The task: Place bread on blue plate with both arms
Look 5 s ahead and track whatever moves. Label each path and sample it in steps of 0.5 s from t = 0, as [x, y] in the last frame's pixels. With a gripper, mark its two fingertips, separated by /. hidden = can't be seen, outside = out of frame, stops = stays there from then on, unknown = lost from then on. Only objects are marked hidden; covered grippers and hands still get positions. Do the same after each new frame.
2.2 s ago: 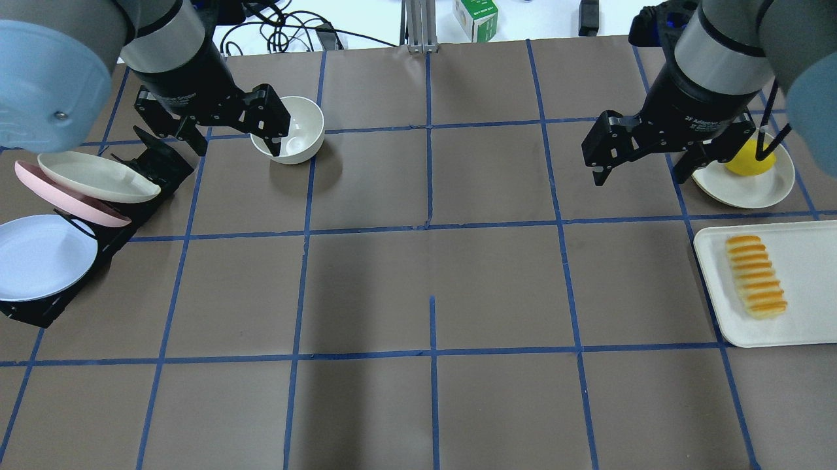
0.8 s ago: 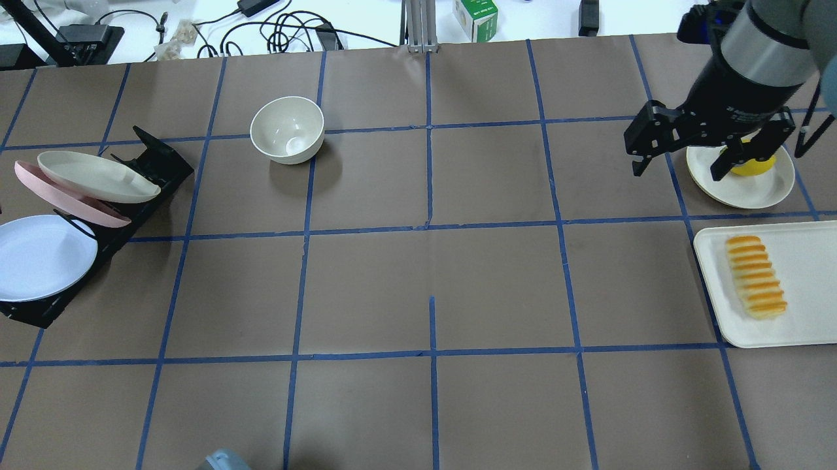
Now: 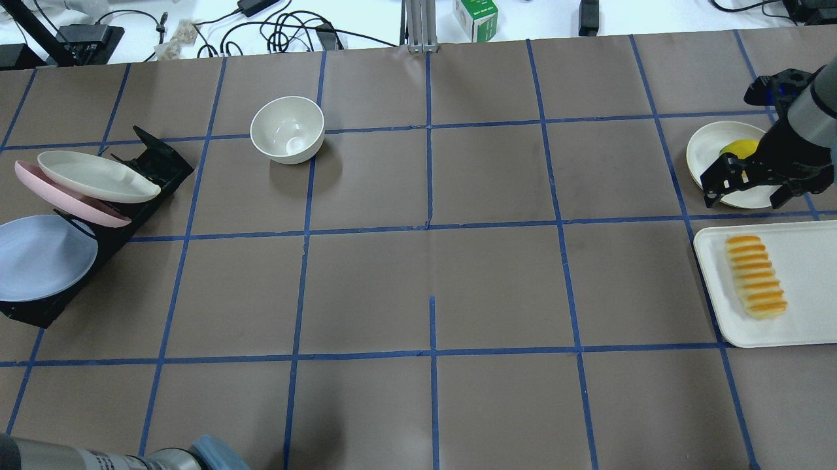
blue plate: [38, 257] [38, 257] [38, 257] [38, 257] [38, 257] [40, 258] [41, 259] [22, 278] [4, 294] [72, 261] [154, 226]
striped bread loaf: [756, 275] [756, 275] [756, 275] [756, 275] [756, 275] [755, 277] [764, 268] [759, 213] [738, 194] [717, 193] [700, 192]
robot's left gripper: outside outside outside outside outside outside outside outside outside outside [103, 240]/[103, 240]
robot's right gripper: [710, 203]/[771, 204] [737, 226]/[793, 225] [733, 245]/[785, 247] [736, 261]/[787, 264] [729, 267]/[778, 271] [740, 271]/[759, 273] [759, 253]/[768, 254] [757, 208]/[764, 208] [729, 187]/[735, 188] [700, 183]/[707, 184] [691, 186]/[698, 186]

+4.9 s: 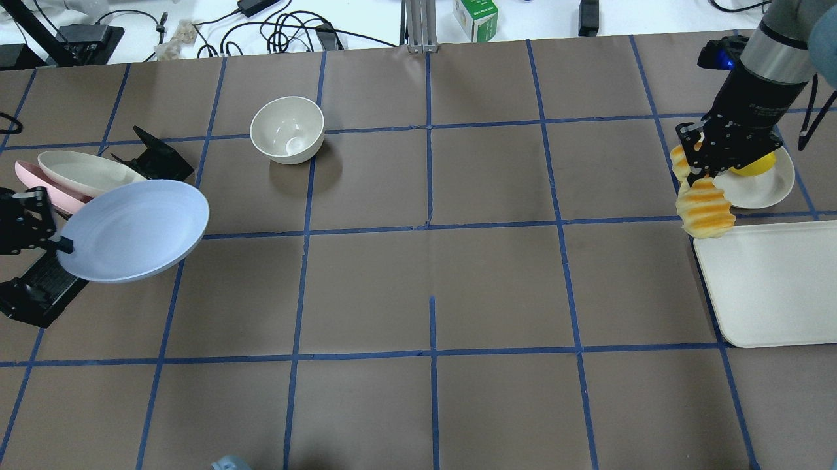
blue plate: [133, 231] [239, 212] [398, 222] [411, 227] [423, 231] stops
striped bread loaf: [701, 192] [694, 193] [671, 190] [600, 195] [530, 201] [472, 216] [431, 239] [425, 249] [420, 246] stops
robot's left gripper: [69, 249]/[69, 249] [232, 218]/[232, 218] [348, 241]/[348, 241] [381, 253]/[390, 247] [321, 221]/[361, 197] [206, 190]/[268, 178] [159, 173]/[229, 174] [170, 136]/[238, 132] [176, 138]/[243, 134] [179, 142]/[246, 138] [181, 146]/[248, 142]
robot's right gripper: [692, 185]/[699, 186] [681, 186]/[687, 186] [664, 180]/[670, 180] [596, 172]/[602, 172] [517, 182]/[523, 182] [451, 203]/[456, 203] [428, 224]/[434, 224] [421, 235]/[426, 235] [403, 235]/[441, 238] [416, 210]/[465, 215] [525, 165]/[582, 170]

